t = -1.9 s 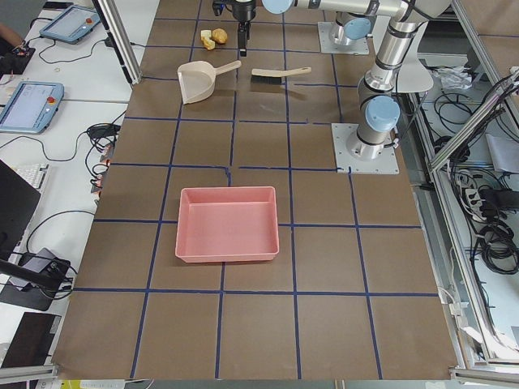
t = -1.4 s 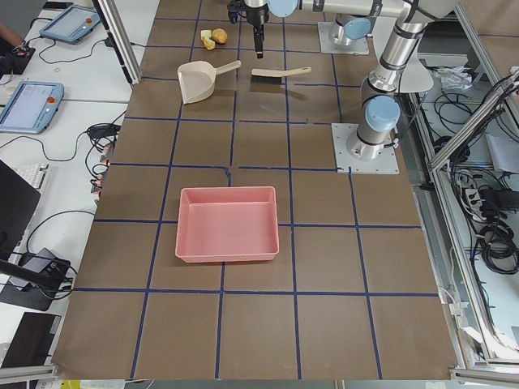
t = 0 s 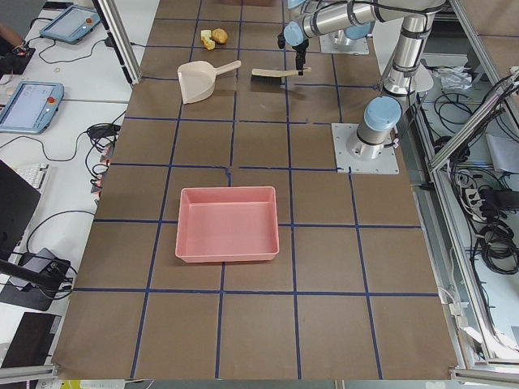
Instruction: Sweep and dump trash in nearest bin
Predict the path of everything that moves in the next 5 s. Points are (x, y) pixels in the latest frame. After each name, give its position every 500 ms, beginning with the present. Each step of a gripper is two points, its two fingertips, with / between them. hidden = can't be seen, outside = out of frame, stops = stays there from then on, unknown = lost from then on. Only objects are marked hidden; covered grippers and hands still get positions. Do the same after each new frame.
beige hand brush with black bristles: (276, 75) (276, 75) (276, 75) (276, 75) (276, 74) (276, 73) (271, 71) (263, 70) (255, 69) (245, 69) (236, 70)
robot's left gripper: (301, 75)/(303, 65) (302, 76)/(304, 66) (302, 77)/(305, 67) (302, 78)/(304, 68) (302, 76)/(303, 71) (302, 75)/(303, 72) (302, 73)/(302, 69) (296, 66)/(297, 62) (284, 57)/(284, 53) (268, 56)/(268, 52) (260, 61)/(261, 56)
robot's right gripper: outside outside outside outside outside outside outside outside (247, 8)/outside (248, 13)/(244, 4) (250, 26)/(244, 16)

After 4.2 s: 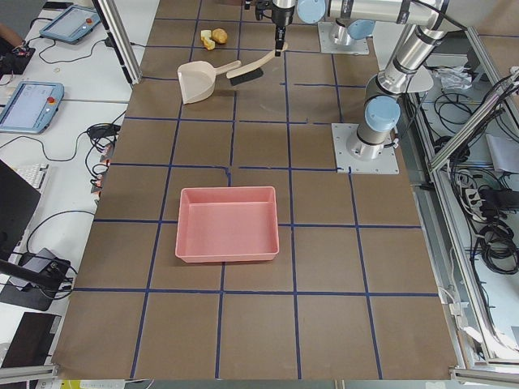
beige hand brush with black bristles: (252, 68) (241, 70) (235, 70) stops
robot's left gripper: (278, 57)/(278, 52) (264, 57)/(264, 53) (259, 61)/(259, 56) stops
robot's right gripper: (247, 11)/(243, 1) (249, 16)/(244, 6) (250, 32)/(243, 21) (243, 52)/(236, 40) (240, 62)/(233, 49) (237, 72)/(230, 59) (236, 72)/(231, 61) (236, 73)/(233, 64) stops

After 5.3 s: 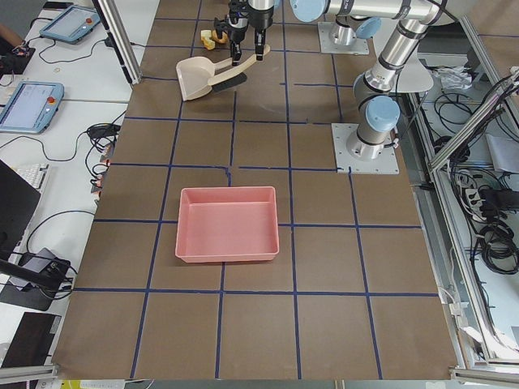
beige hand brush with black bristles: (234, 71) (233, 70) (232, 68) (230, 65) (227, 54) (223, 44) (218, 42) (217, 43) (217, 43) (219, 42) (221, 41)
beige dustpan: (200, 76) (205, 50) (210, 24) (215, 1) (218, 2) (221, 4) (221, 8) (220, 12) (219, 14) stops
robot's left gripper: (260, 61)/(260, 55) (260, 61)/(260, 55) (259, 61)/(259, 55) (254, 54)/(254, 49) (251, 41)/(251, 36) (245, 34)/(245, 30) (239, 35)/(240, 32) (239, 39)/(239, 35) (242, 42)/(242, 38) (242, 41)/(242, 37) (247, 37)/(247, 33)
robot's right gripper: (235, 67)/(234, 63) (232, 33)/(230, 30) outside outside outside outside outside outside outside stops

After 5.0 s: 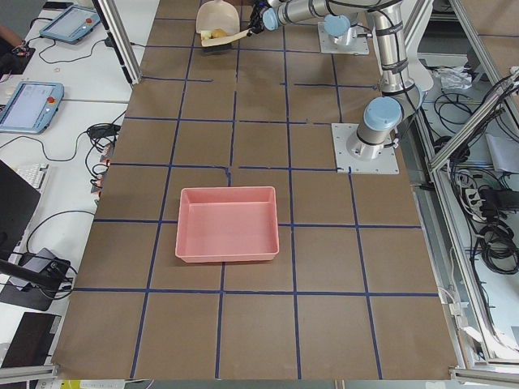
beige hand brush with black bristles: (221, 41) (221, 41) (222, 40) (222, 40) (222, 40) (222, 40) (222, 41) (222, 38) (224, 32) (226, 25) (226, 25)
round brown bread roll: (220, 36) (220, 36) (220, 36) (220, 36) (220, 36) (220, 36) (220, 36) (221, 33) (224, 26) (227, 19) (228, 17)
yellow sponge piece: (206, 35) (206, 35) (206, 35) (206, 35) (206, 35) (206, 35) (206, 35) (205, 33) (204, 28) (204, 23) (204, 21)
small yellow-orange food piece: hidden hidden hidden hidden hidden hidden (210, 40) (211, 36) (212, 29) (213, 22) (214, 19)
robot's left gripper: (248, 37)/(247, 33) (248, 34)/(246, 30) (247, 35)/(246, 31) (247, 33)/(245, 29) (247, 35)/(245, 31) (247, 36)/(245, 32) (247, 36)/(245, 32) (247, 34)/(246, 31) (246, 28)/(246, 25) (246, 22)/(248, 20) (247, 18)/(249, 16)

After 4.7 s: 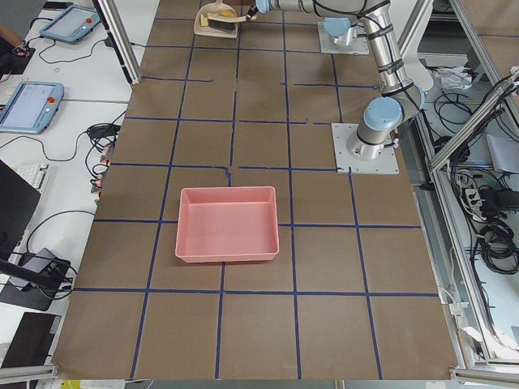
beige hand brush with black bristles: (226, 22) (226, 29) (226, 35) (242, 53) (260, 69) (263, 68) (266, 66) stops
robot's left gripper: (247, 21)/(249, 19) (247, 16)/(249, 13) (246, 23)/(247, 21) (265, 46)/(265, 43) (288, 59)/(287, 55) (289, 54)/(289, 50) (293, 63)/(292, 59) (293, 66)/(293, 62) (291, 70)/(291, 66) (291, 70)/(291, 65) (293, 74)/(293, 64)

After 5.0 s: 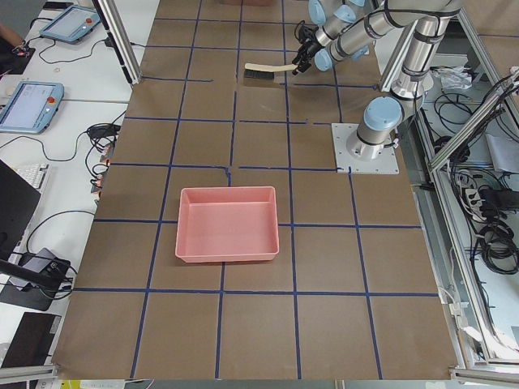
beige hand brush with black bristles: (266, 70) (268, 64) (271, 57) stops
beige dustpan: hidden hidden hidden hidden hidden hidden hidden hidden (190, 1) (183, 12) (183, 35)
robot's left gripper: (293, 74)/(293, 64) (292, 71)/(291, 60) (287, 67)/(286, 56) (274, 53)/(274, 42) (256, 42)/(259, 29) (248, 50)/(251, 34) stops
robot's right gripper: outside outside outside outside outside outside outside outside outside outside (219, 25)/(217, 22)

